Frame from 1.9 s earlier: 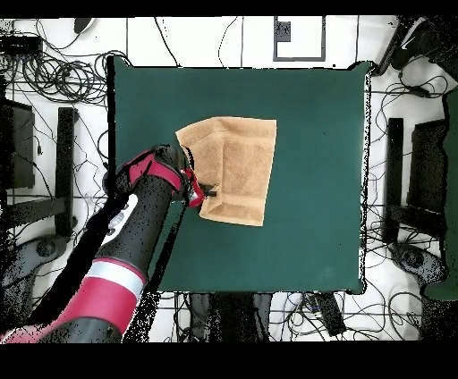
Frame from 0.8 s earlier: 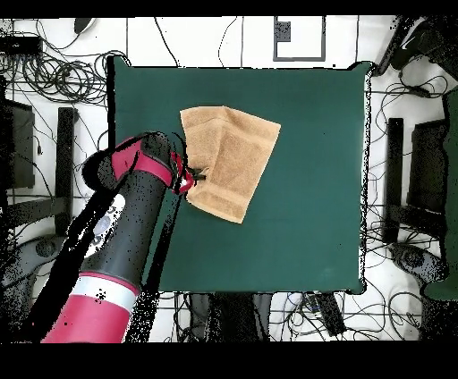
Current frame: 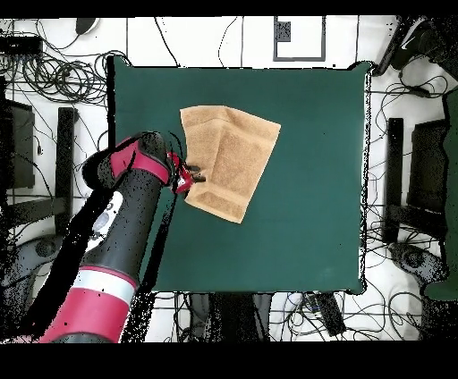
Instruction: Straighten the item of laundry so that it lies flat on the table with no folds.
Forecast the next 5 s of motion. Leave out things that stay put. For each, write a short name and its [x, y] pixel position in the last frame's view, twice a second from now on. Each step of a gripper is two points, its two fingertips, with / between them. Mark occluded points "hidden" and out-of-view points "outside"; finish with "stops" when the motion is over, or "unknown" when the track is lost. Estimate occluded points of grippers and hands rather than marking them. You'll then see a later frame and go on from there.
gripper: [203, 171]/[204, 174] [196, 160]/[203, 171] [197, 160]/[203, 171] [201, 159]/[208, 172] [205, 162]/[205, 162] [206, 163]/[206, 163] [207, 163]/[213, 176] [210, 162]/[217, 176] [213, 156]/[220, 169] [221, 154]/[228, 168] [221, 153]/[229, 166]

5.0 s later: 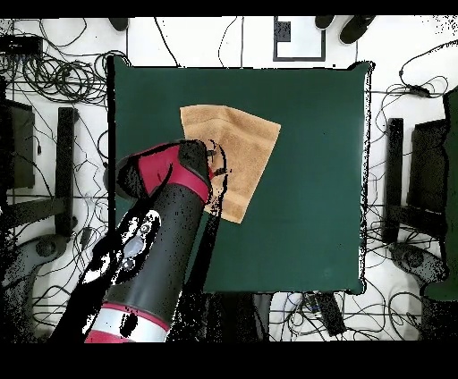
gripper: [221, 153]/[229, 166] [217, 154]/[224, 167] [218, 154]/[225, 167] [215, 153]/[222, 165] [209, 153]/[216, 166] [202, 153]/[210, 166] [198, 154]/[206, 166] [195, 154]/[202, 166] [189, 150]/[197, 163] [188, 149]/[196, 162] [194, 156]/[202, 170]

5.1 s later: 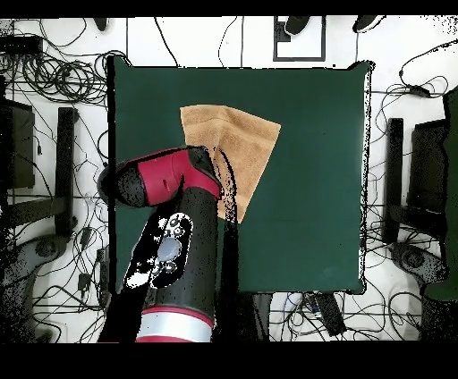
gripper: [196, 160]/[204, 173] [205, 165]/[213, 178] [211, 167]/[219, 180] [203, 167]/[211, 180] [196, 169]/[203, 182] [201, 172]/[209, 184] [214, 173]/[221, 185] [219, 174]/[226, 186] [247, 166]/[255, 180] [302, 161]/[308, 177] [343, 177]/[348, 194]

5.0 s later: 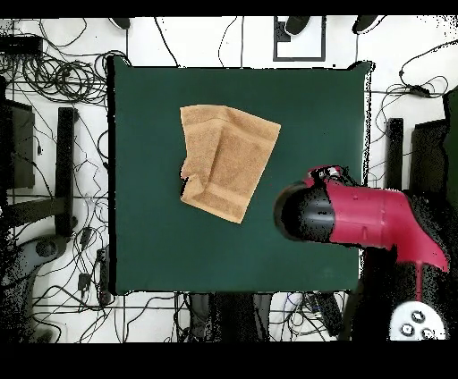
gripper: [340, 175]/[345, 192] [344, 182]/[347, 198] [319, 180]/[321, 196] [316, 173]/[315, 189] [335, 178]/[332, 194] [332, 175]/[328, 189] [314, 173]/[311, 187] [302, 169]/[299, 183] [291, 164]/[289, 178] [287, 161]/[286, 175] [280, 161]/[278, 175]

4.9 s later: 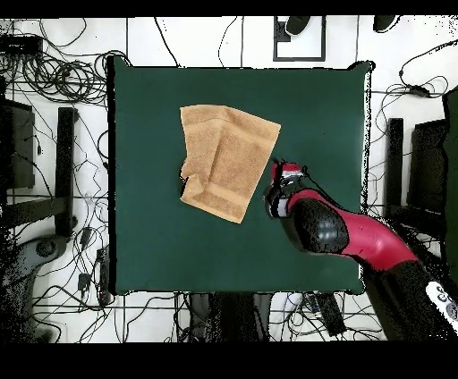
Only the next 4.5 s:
gripper: [280, 161]/[278, 175] [274, 159]/[272, 173] [273, 154]/[272, 167] [269, 145]/[267, 159] [267, 144]/[266, 157] [269, 143]/[267, 157] [273, 141]/[271, 155] [281, 146]/[281, 146] [293, 143]/[292, 144] [299, 132]/[296, 147]

